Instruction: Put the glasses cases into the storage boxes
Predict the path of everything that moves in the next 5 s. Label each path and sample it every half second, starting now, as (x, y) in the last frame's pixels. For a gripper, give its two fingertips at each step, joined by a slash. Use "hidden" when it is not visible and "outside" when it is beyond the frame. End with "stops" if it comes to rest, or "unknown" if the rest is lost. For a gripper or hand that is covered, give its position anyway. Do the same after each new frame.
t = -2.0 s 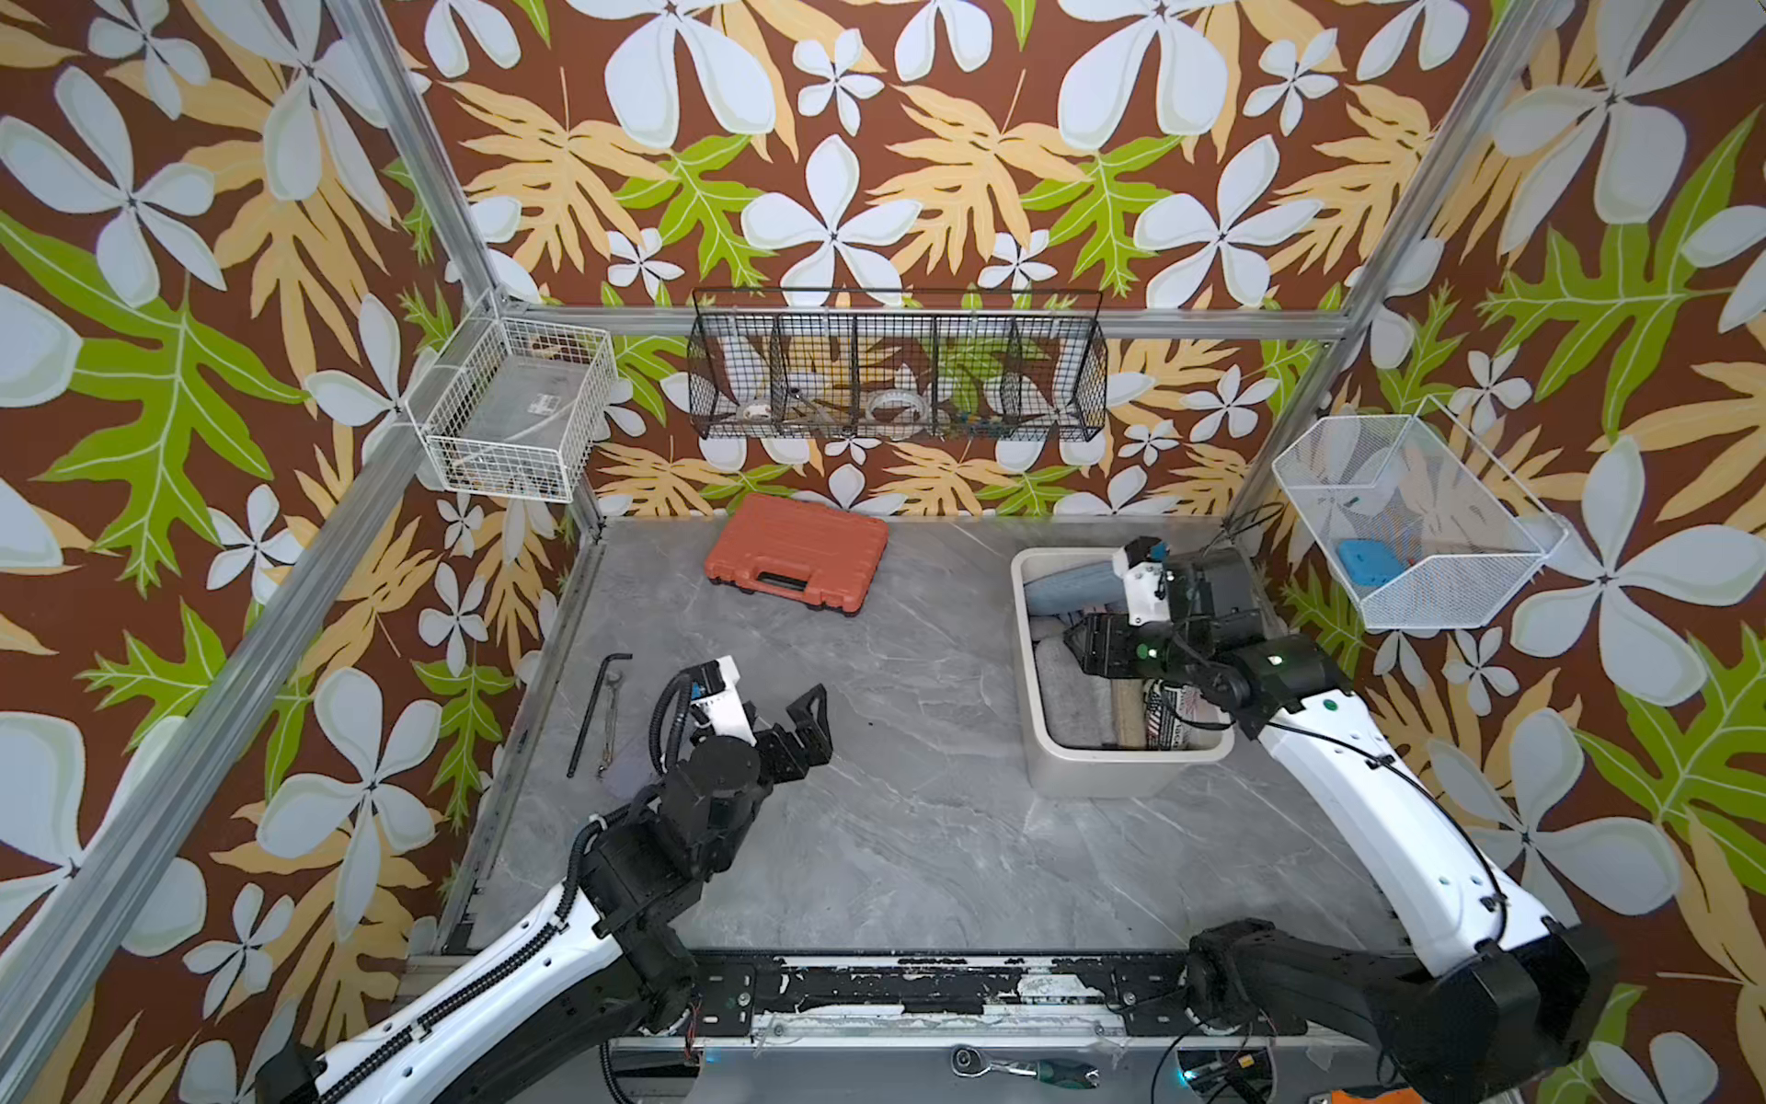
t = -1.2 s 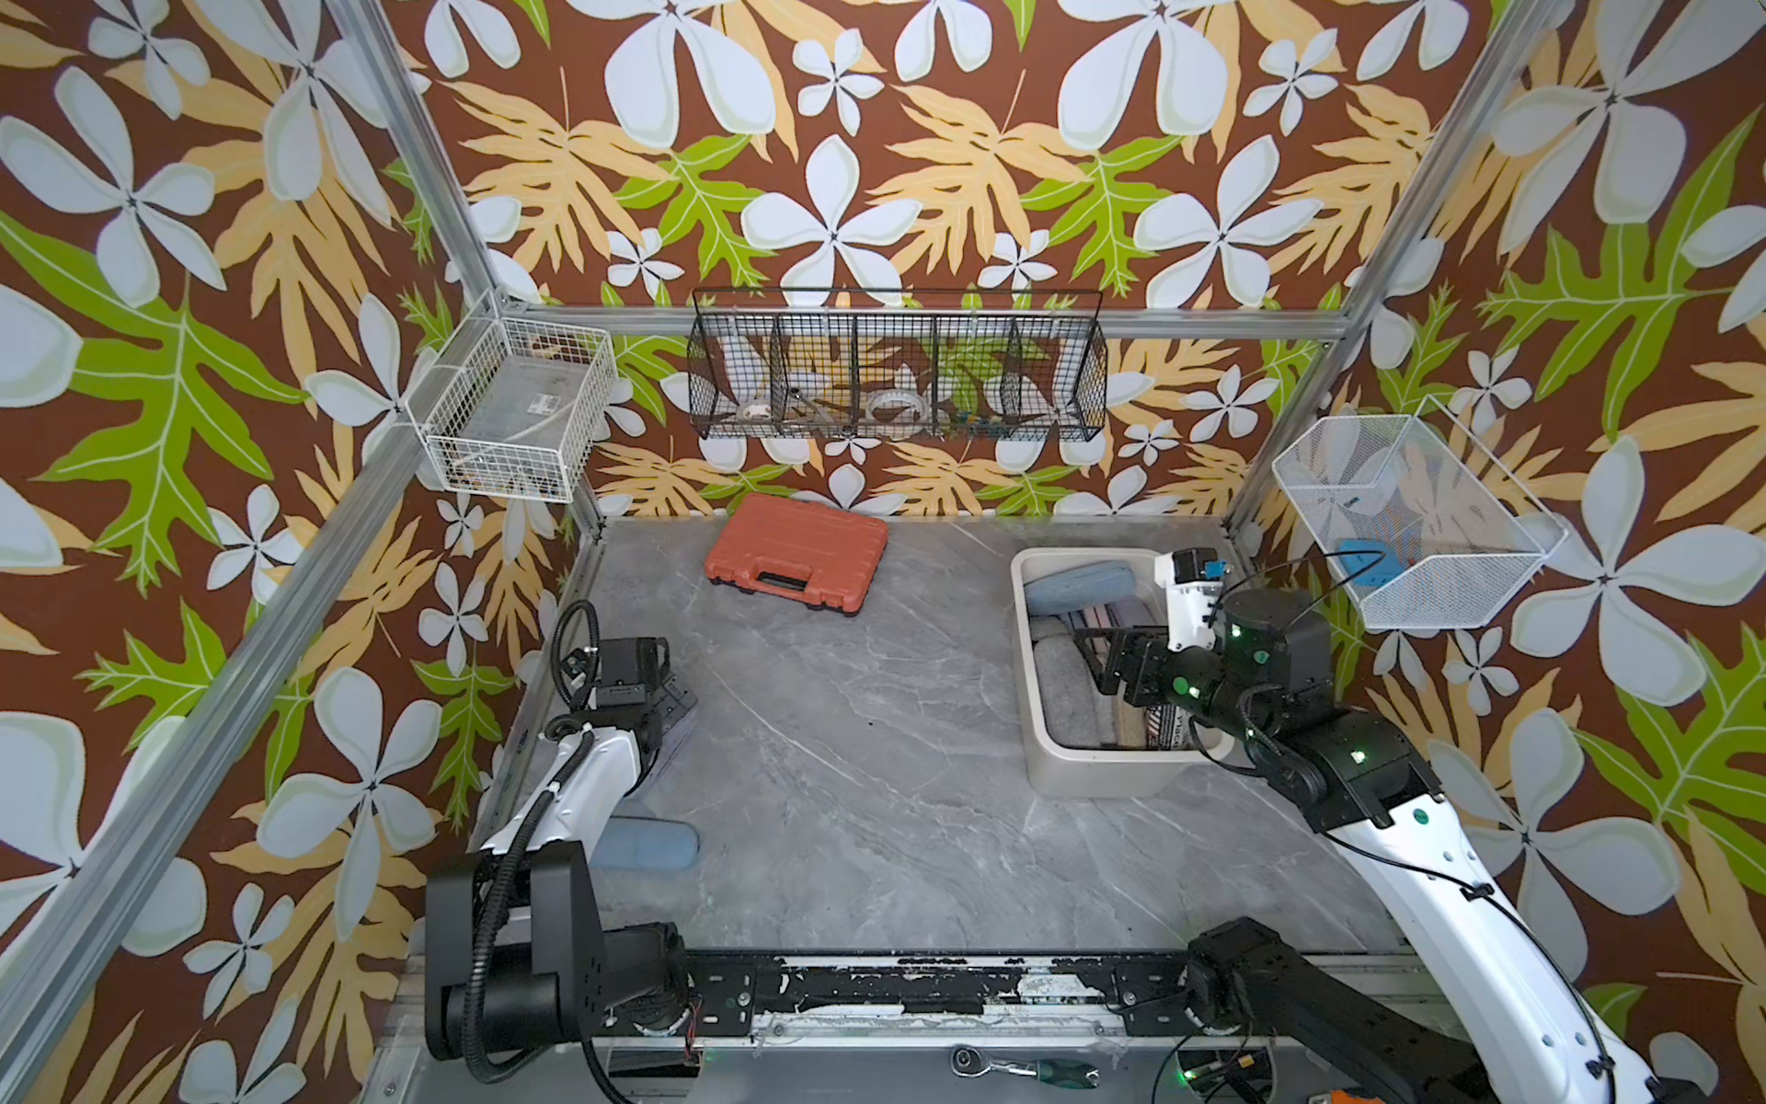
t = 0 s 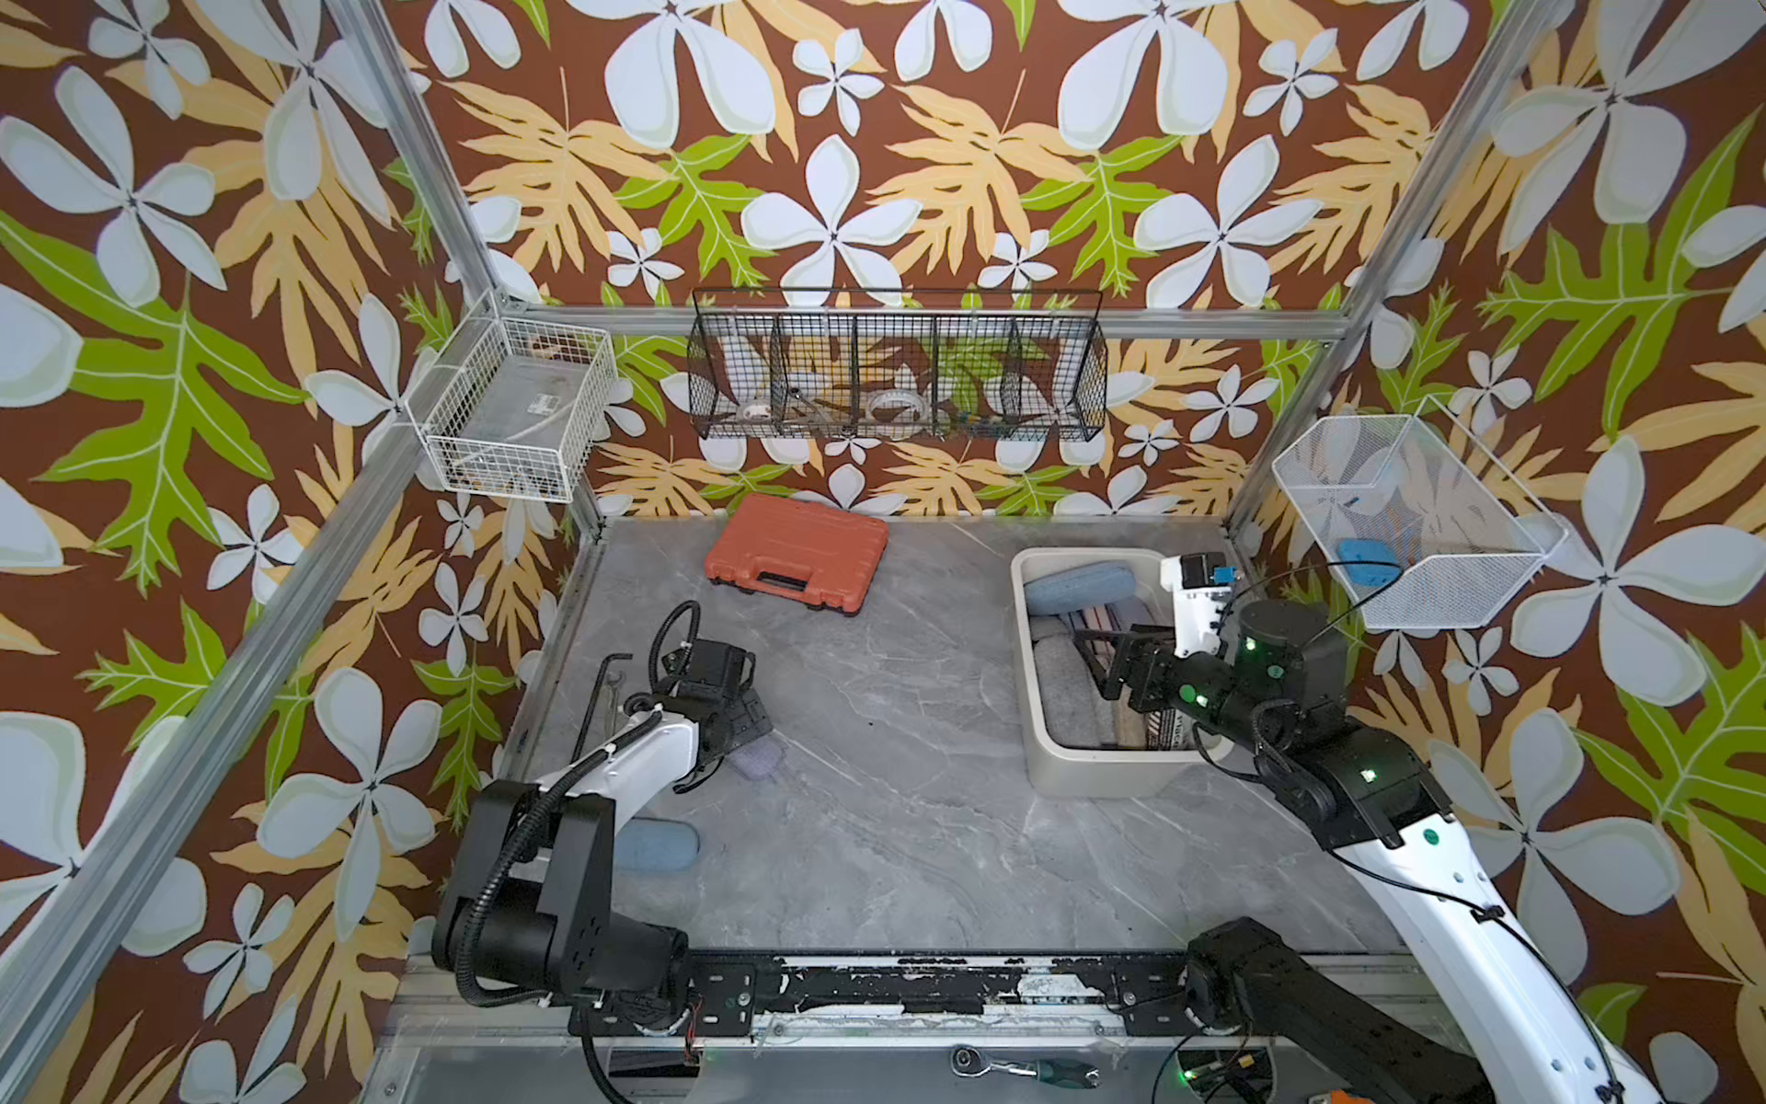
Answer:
purple glasses case: (745, 742) (745, 751) (783, 741) (920, 702) (950, 696) (989, 666) (1072, 596) (1094, 598) (1098, 612) stops
robot's left gripper: (689, 752)/(751, 719) (711, 754)/(757, 737) (747, 739)/(792, 729) (912, 719)/(957, 730) (936, 715)/(981, 728) (932, 711)/(999, 733) (861, 720)/(924, 735) (836, 727)/(899, 733) (770, 733)/(831, 706) (731, 753)/(791, 710) (709, 745)/(765, 699)
robot's right gripper: (1076, 636)/(1127, 632) (1076, 635)/(1126, 631) (1066, 639)/(1109, 637) (967, 671)/(1003, 671) (950, 671)/(977, 675) (948, 669)/(960, 671) (1106, 551)/(1118, 560) (1138, 566)/(1145, 580) (1150, 561)/(1170, 597) (1160, 573)/(1188, 600) (1114, 624)/(1152, 638)

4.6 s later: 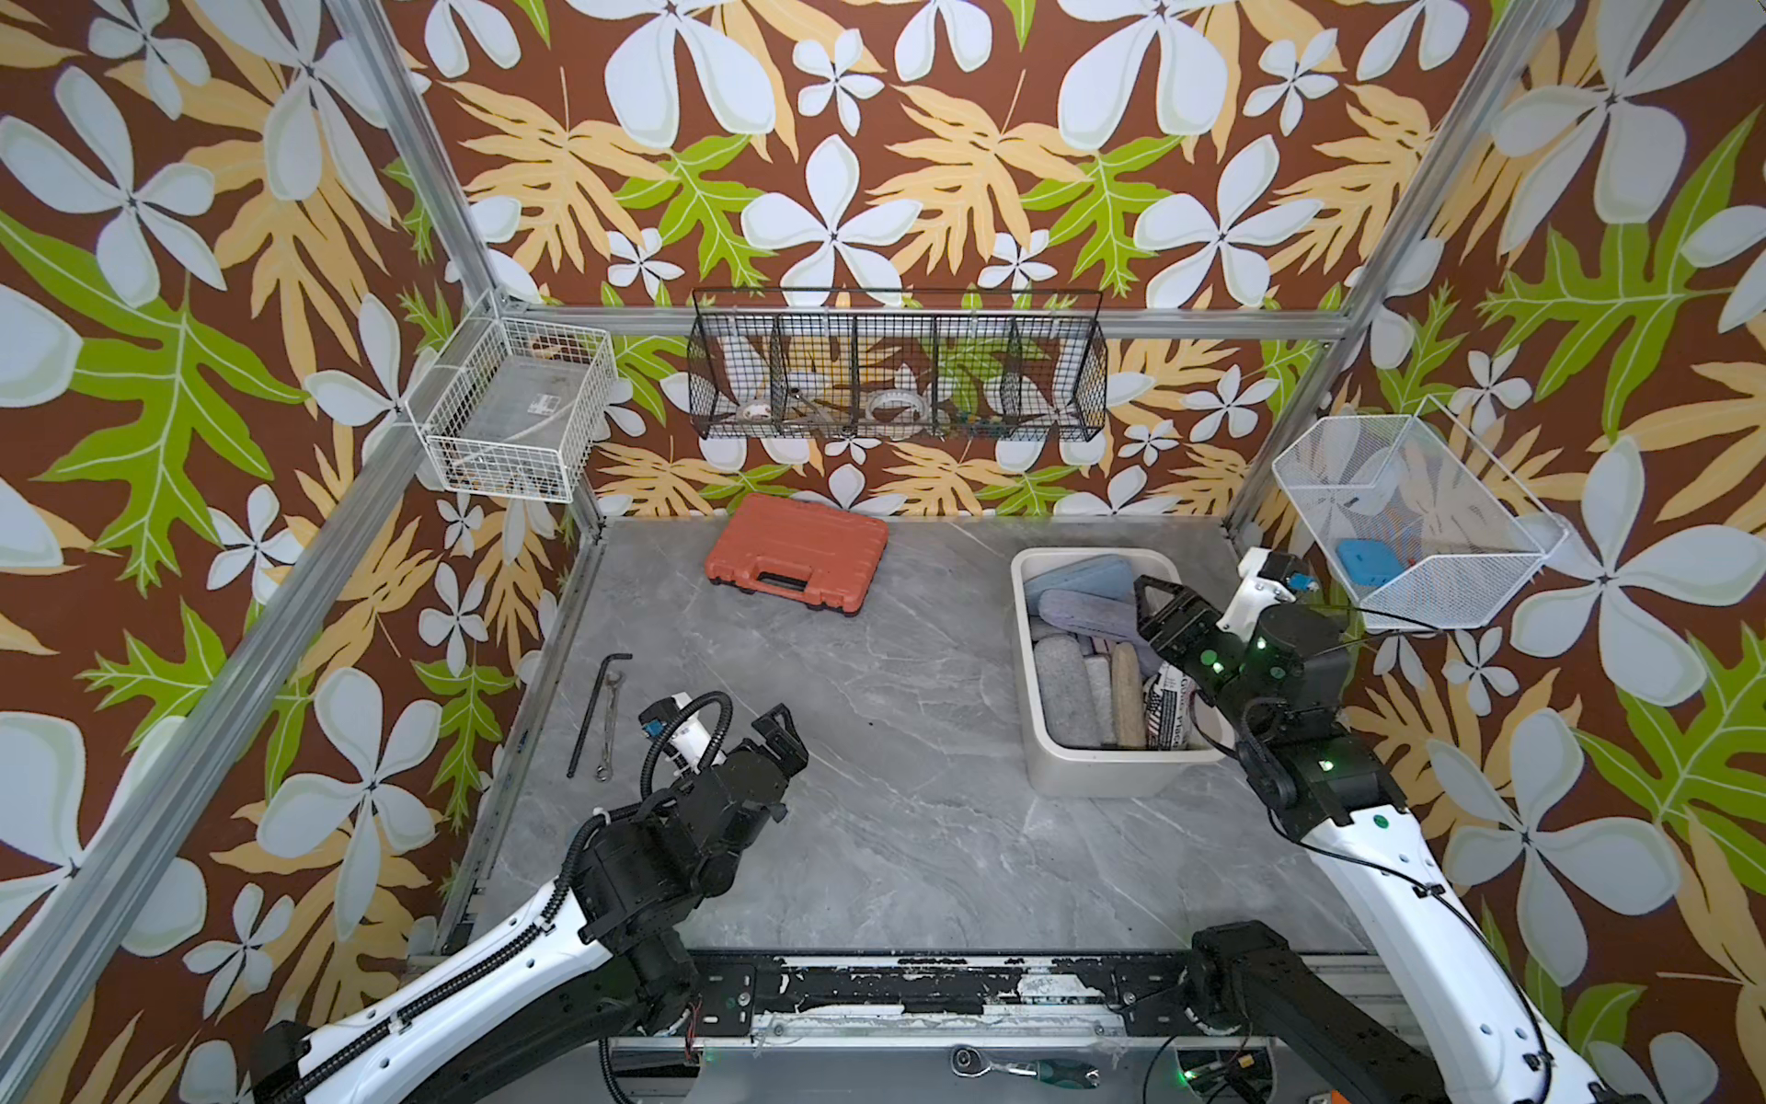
light blue glasses case: hidden hidden hidden (637, 845) (637, 845) (635, 850) (645, 841) (680, 825) (794, 747) (924, 678) (952, 681)
robot's left gripper: (726, 754)/(785, 711) (700, 748)/(754, 699) (653, 824)/(673, 755) (641, 855)/(654, 776) (649, 885)/(664, 807) (644, 894)/(659, 832) (648, 855)/(667, 806) (676, 822)/(702, 781) (773, 729)/(812, 709) (929, 700)/(976, 717) (936, 705)/(982, 724)
robot's right gripper: (1139, 580)/(1170, 603) (1114, 630)/(1153, 644) (1100, 647)/(1144, 659) (1102, 654)/(1152, 664) (1100, 652)/(1155, 664) (1101, 651)/(1153, 662) (1102, 648)/(1151, 659) (1098, 649)/(1144, 660) (1093, 642)/(1144, 654) (1042, 655)/(1077, 661) (983, 646)/(1013, 649)

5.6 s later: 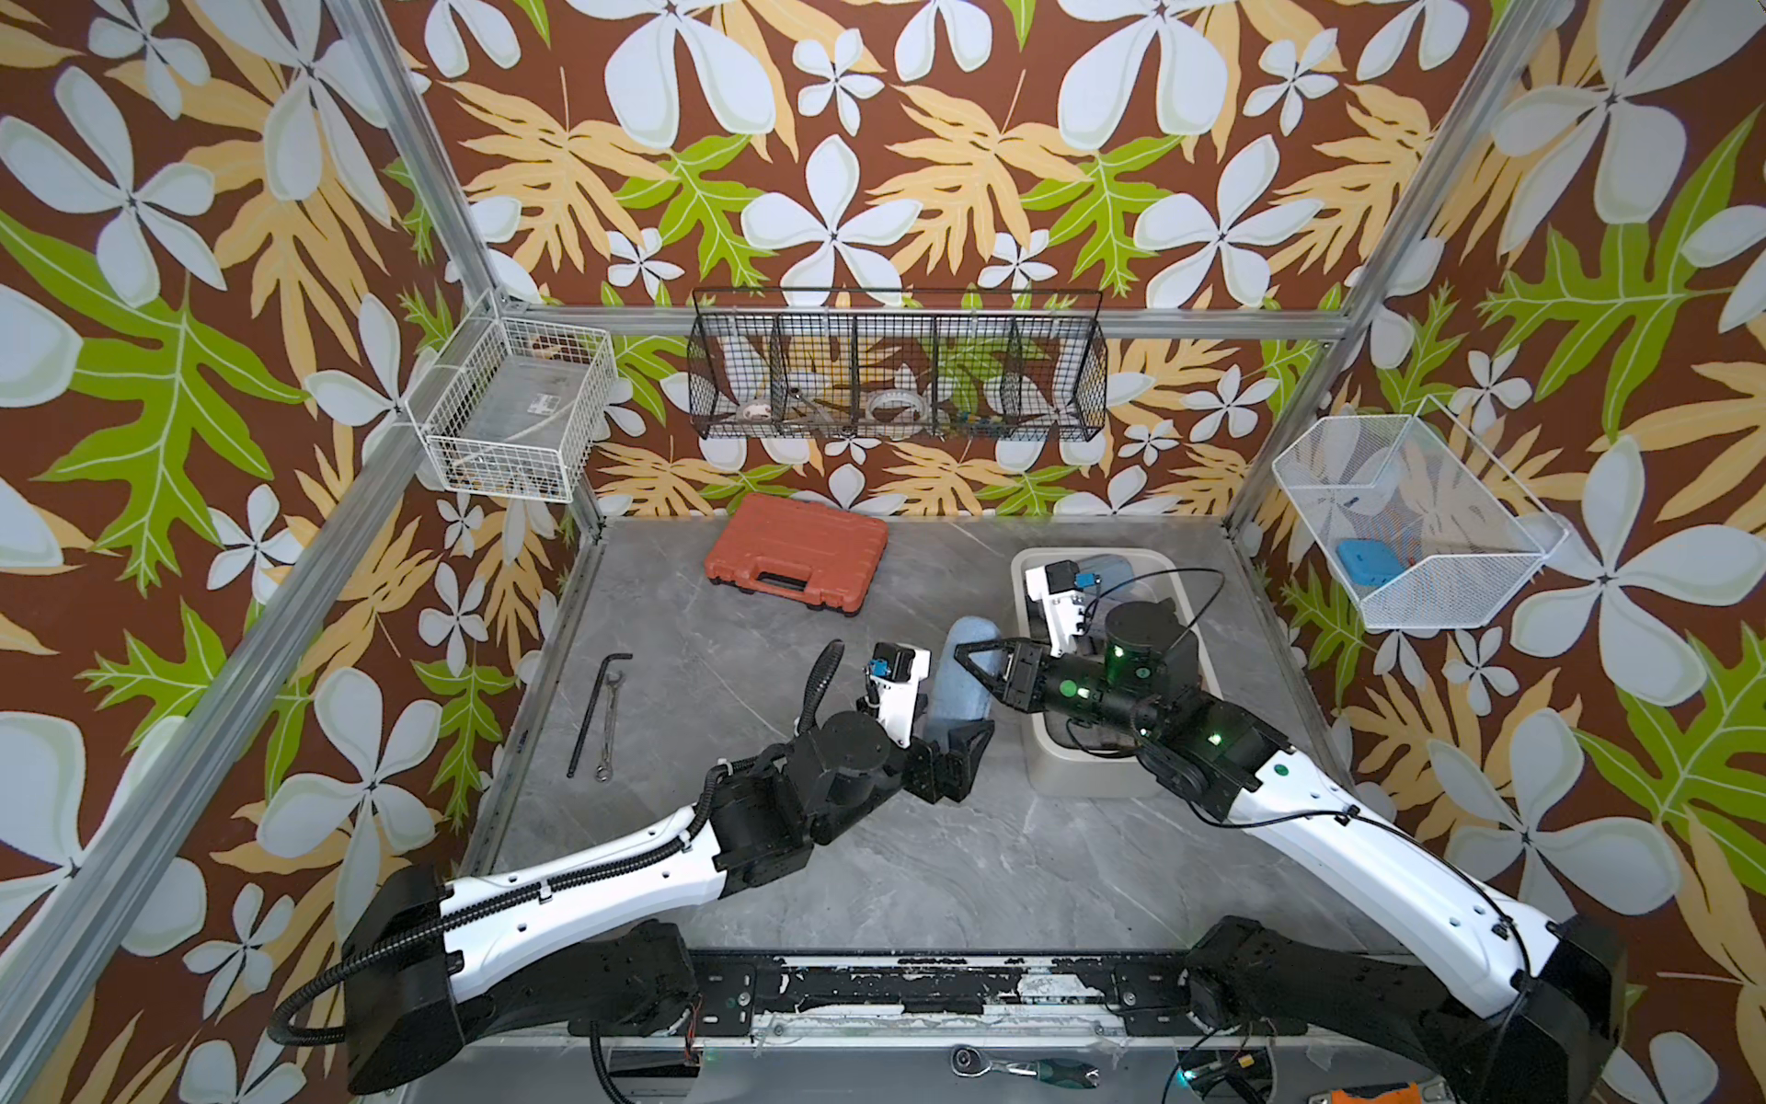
purple glasses case: hidden (1098, 615) (1098, 615) (1098, 615) (1098, 614) (1098, 611) (1098, 610) (1087, 613) (1032, 631) (960, 638) (927, 638)
light blue glasses case: (960, 679) (1062, 610) (1102, 608) (1106, 617) (1106, 618) (1104, 618) (1104, 618) (1092, 623) (1033, 645) (960, 654) (927, 654)
white storage box: (1115, 668) (1115, 668) (1115, 668) (1115, 668) (1115, 668) (1115, 668) (1115, 668) (1102, 672) (1038, 693) (968, 701) (937, 701)
blue-grey glasses case: (1079, 582) (1079, 582) (1079, 582) (1079, 582) (1079, 582) (1079, 582) (1079, 582) (1069, 585) (1019, 601) (948, 607) (914, 607)
grey glasses case: (1068, 693) (1068, 693) (1068, 693) (1068, 693) (1068, 693) (1068, 693) (1069, 693) (1056, 697) (986, 718) (913, 729) (883, 731)
tan glasses case: hidden (1126, 696) (1126, 696) (1126, 696) (1126, 696) (1126, 696) (1126, 696) (1113, 700) (1047, 724) (976, 734) (946, 734)
newspaper-print glasses case: hidden (1167, 704) (1167, 704) (1167, 704) (1167, 704) (1167, 704) (1167, 704) (1155, 709) (1093, 733) (1023, 739) (993, 738)
robot's left gripper: (927, 699)/(992, 726) (841, 700)/(909, 708) (822, 713)/(888, 712) (917, 676)/(985, 685) (1033, 688)/(1078, 688) (1040, 692)/(1080, 691) (1001, 686)/(1055, 690) (1031, 689)/(1053, 690) (973, 698)/(983, 698) (864, 723)/(872, 721) (848, 717)/(857, 715)
robot's right gripper: (958, 651)/(969, 652) (1076, 570)/(1087, 576) (1136, 574)/(1143, 593) (1130, 615)/(1151, 647) (1155, 630)/(1196, 653) (1154, 662)/(1203, 678) (1159, 659)/(1227, 677) (1164, 660)/(1232, 678) (1160, 660)/(1226, 677) (1098, 671)/(1139, 679) (1031, 699)/(1052, 702)

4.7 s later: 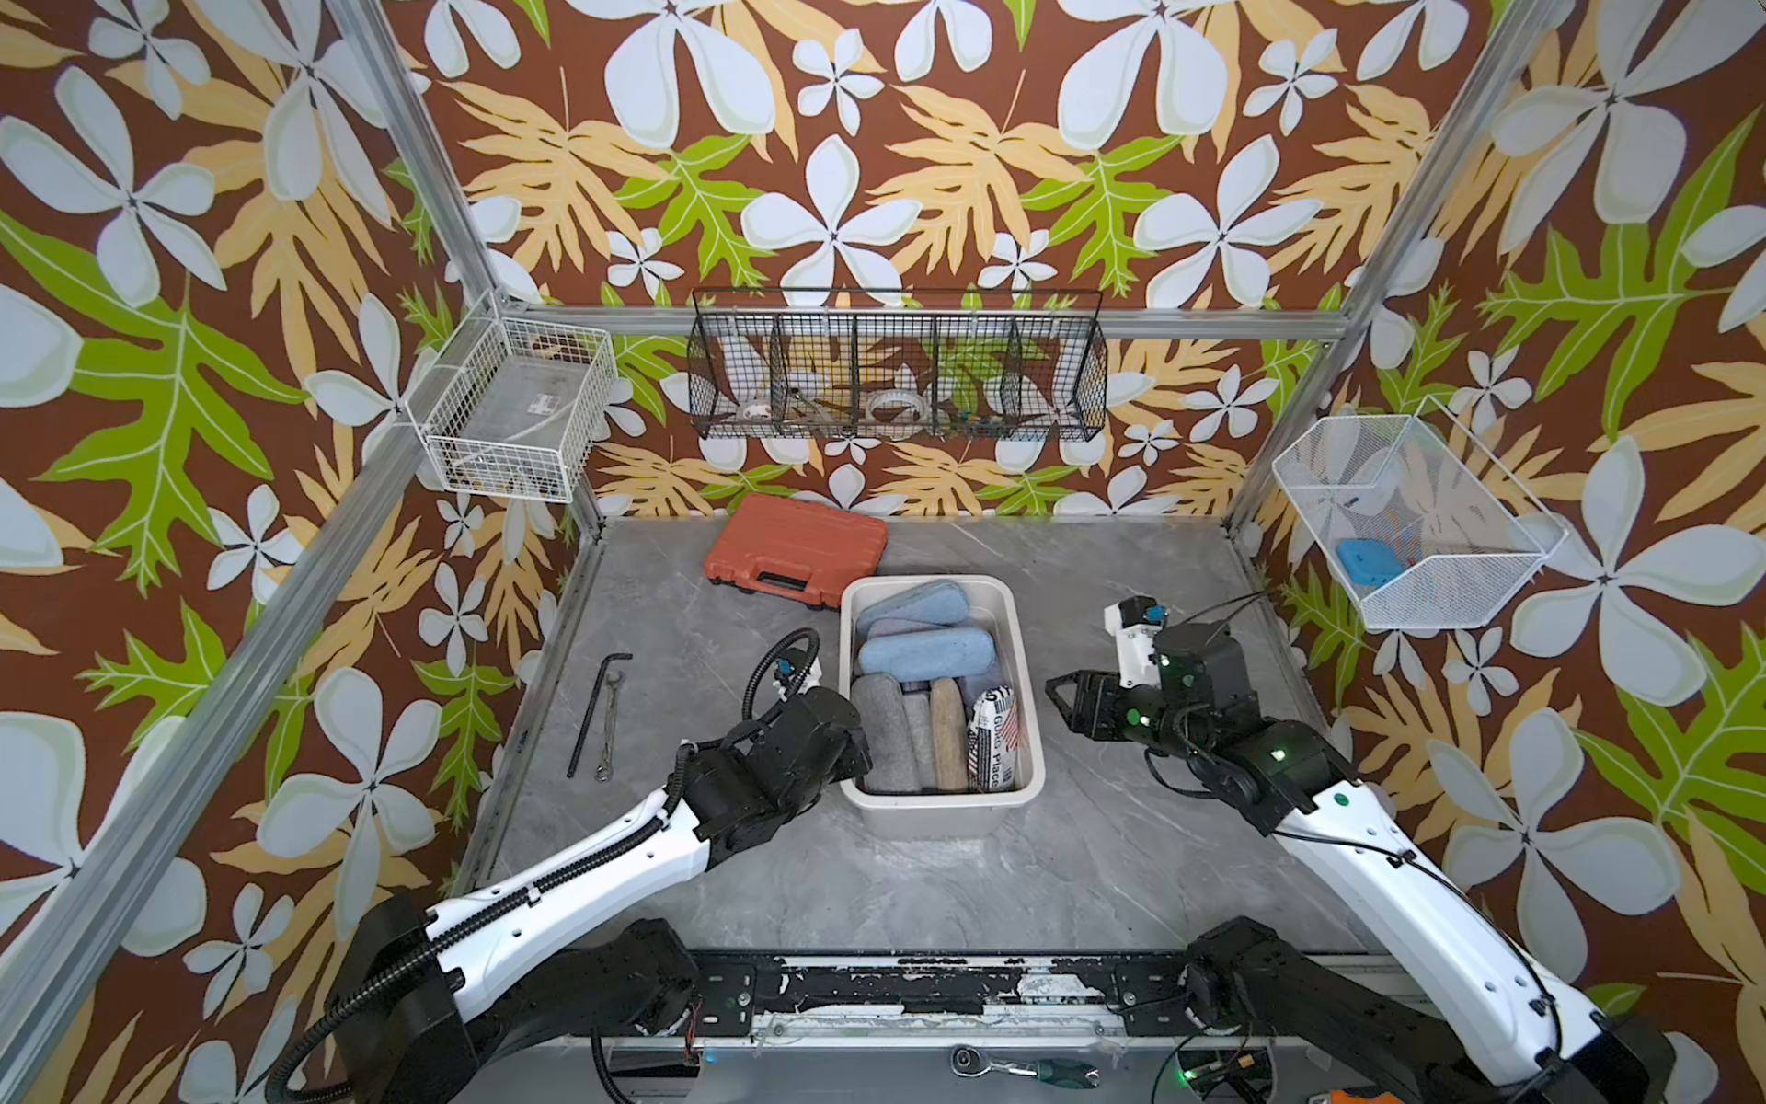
robot's left gripper: (847, 726)/(856, 724) (854, 712)/(863, 710) (823, 693)/(866, 688) (733, 681)/(814, 670) (662, 722)/(742, 702) (597, 737)/(673, 699) (636, 701)/(709, 679) (640, 679)/(712, 661) stops
robot's right gripper: (1048, 686)/(1083, 688) (1031, 702)/(1050, 704) (1047, 659)/(1079, 661) (1075, 652)/(1149, 656) (1092, 655)/(1170, 649) (1095, 653)/(1168, 648) (1096, 660)/(1169, 654) (1097, 666)/(1171, 659) (1115, 701)/(1188, 697) (1132, 666)/(1204, 670) (1126, 670)/(1197, 673)

